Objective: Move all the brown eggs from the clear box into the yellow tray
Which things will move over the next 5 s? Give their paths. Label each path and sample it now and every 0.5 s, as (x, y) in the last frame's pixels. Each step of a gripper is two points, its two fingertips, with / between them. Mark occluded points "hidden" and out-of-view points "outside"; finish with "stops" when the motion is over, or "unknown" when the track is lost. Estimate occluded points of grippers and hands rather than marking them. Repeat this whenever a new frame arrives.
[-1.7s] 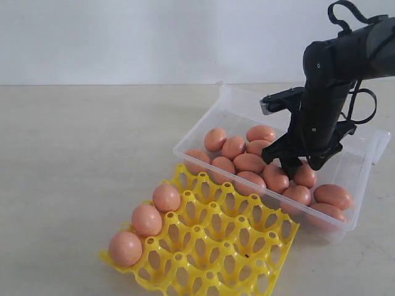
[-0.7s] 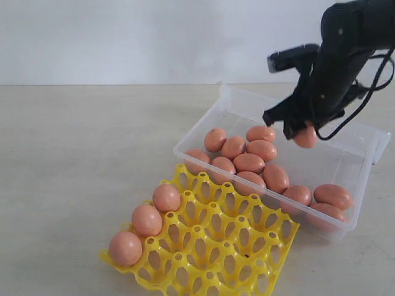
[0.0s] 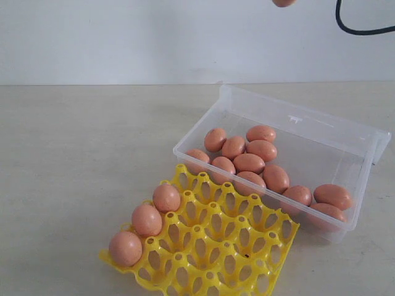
brown egg: (283, 1) (205, 1) (162, 71) hidden hidden hidden (140, 125) (169, 149) (179, 160) stops
robot's right gripper: outside outside (121, 95)/(132, 77) (154, 84)/(165, 56) (50, 7)/outside (115, 43)/(133, 44) (128, 116)/(143, 113) (156, 155)/(172, 142) (166, 165)/(181, 152) stops

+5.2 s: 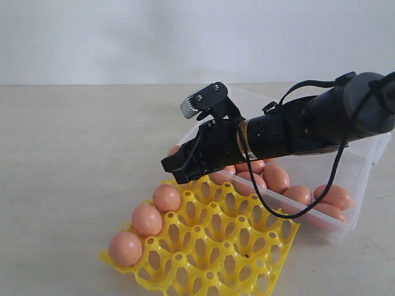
brown egg: (178, 160) (180, 166) (181, 172) (183, 177) stops
robot's right gripper: (164, 164)/(179, 152) (164, 167)/(179, 154) (162, 173)/(181, 155) (158, 161)/(178, 142) (211, 36)/(211, 36) (358, 89)/(359, 89) (304, 150)/(304, 149) (313, 179)/(330, 156) (327, 187)/(347, 166) (313, 191)/(334, 176) (314, 202)/(335, 186)

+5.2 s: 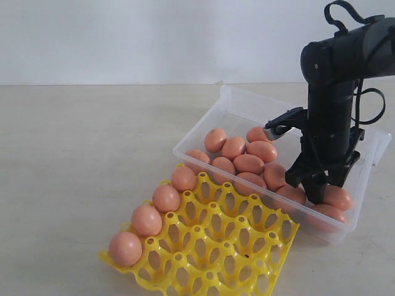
brown egg: (335, 197) (331, 183) (312, 144) (256, 97) hidden (250, 167) stops
brown egg: (276, 178) (277, 178) (278, 178) (278, 178) hidden (287, 178) (287, 178) (288, 178) (289, 179) hidden hidden
robot's right gripper: (314, 203)/(334, 187) (319, 202)/(336, 189) (300, 143)/(318, 133) (243, 84)/(262, 83) (201, 141)/(201, 141) (236, 104)/(236, 104) (307, 155)/(314, 151) (286, 178)/(303, 163) (279, 184)/(295, 171) (279, 175)/(297, 167) (288, 158)/(300, 133)

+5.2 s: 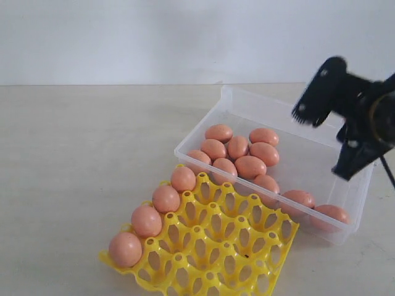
brown egg: hidden hidden (169, 181) (194, 129) hidden (148, 190) (142, 246) (145, 256) (145, 259) (146, 262) (147, 263)
robot's right gripper: (350, 130)/(368, 104) (218, 61)/(245, 50) (155, 186)/(173, 170) (264, 89)/(288, 69) (252, 181)/(272, 164) (118, 208)/(131, 193) (127, 272)/(139, 244) (137, 270)/(149, 243) (136, 272)/(149, 245) (132, 278)/(153, 240) (121, 247)/(146, 211)

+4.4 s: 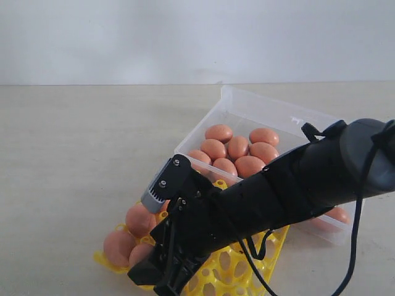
robot's right gripper: (133, 277)/(152, 241) (126, 264)/(150, 228) (205, 103)/(215, 95) (308, 58)/(309, 57) outside outside outside outside (270, 119)/(270, 119) (266, 133)/(283, 122) (258, 156)/(274, 144)

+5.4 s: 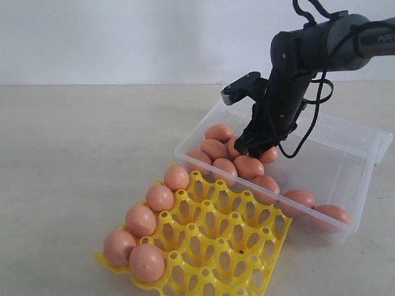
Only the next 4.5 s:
brown egg: (264, 153) (262, 137) (260, 121) (242, 69) (201, 19) (150, 62) (152, 141) (155, 220) (163, 208) (162, 210)
robot's right gripper: (253, 157)/(268, 145) (253, 161)/(268, 149) (245, 121)/(267, 117) (246, 91)/(270, 90) outside (88, 84)/(115, 82) (121, 141)/(137, 136) (144, 232)/(159, 212) (152, 210)/(169, 194) (150, 221)/(168, 205)

